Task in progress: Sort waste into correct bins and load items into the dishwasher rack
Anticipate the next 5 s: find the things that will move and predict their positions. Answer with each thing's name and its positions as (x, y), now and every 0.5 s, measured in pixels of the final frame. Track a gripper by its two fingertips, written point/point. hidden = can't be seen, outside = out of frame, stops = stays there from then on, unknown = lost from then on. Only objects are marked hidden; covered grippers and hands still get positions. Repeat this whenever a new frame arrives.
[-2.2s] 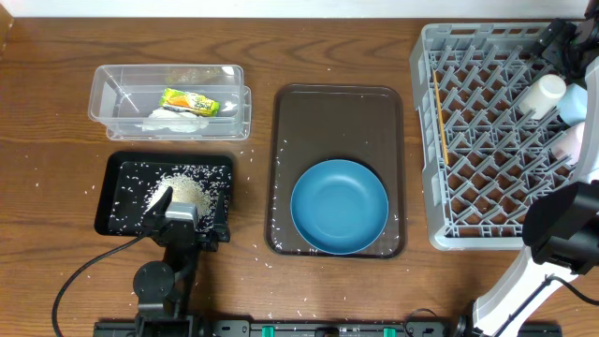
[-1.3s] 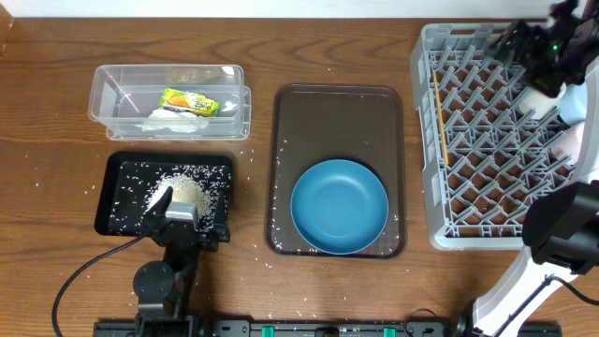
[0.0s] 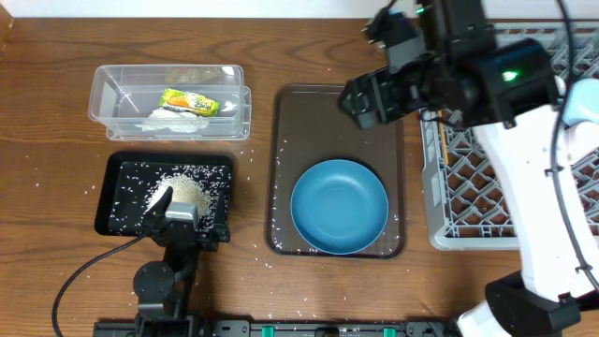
blue bowl: (339, 206) (339, 206) (339, 206) (339, 206) (340, 206) (365, 165) (405, 98) (437, 44) stops
robot's right gripper: (337, 105)/(377, 88) (316, 153)/(352, 140) (275, 195)/(306, 181) (276, 199)/(309, 193) (290, 207)/(302, 205) (295, 204)/(295, 204) (324, 111)/(324, 111) (433, 20)/(433, 20) (434, 15)/(434, 15) (434, 29)/(434, 29) (441, 23)/(441, 23)

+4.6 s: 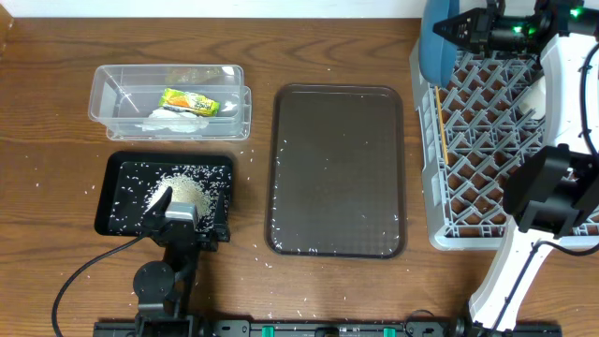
blue bowl: (438, 39) (439, 40) (444, 42) (452, 43) (453, 45) (449, 42) (447, 44) (453, 46) (468, 60) (474, 72) (473, 75)
robot's right gripper: (435, 30)/(435, 30) (445, 20)/(445, 20) (446, 32)/(446, 32) (462, 22)/(462, 22) (458, 29)/(458, 29) (464, 8)/(464, 8) (462, 14)/(462, 14) (470, 21)/(469, 23) (514, 43)/(514, 50) (548, 48)/(556, 60) (499, 74)/(521, 90)

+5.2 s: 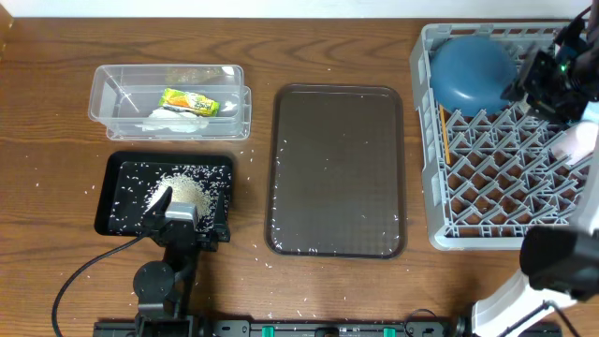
robot's right gripper: (503, 95)/(527, 109) (473, 174)/(518, 188) (451, 217)/(493, 250) (428, 172)/(470, 192) (417, 177)/(457, 182) (419, 191)/(460, 190) (427, 193)/(476, 189) stops

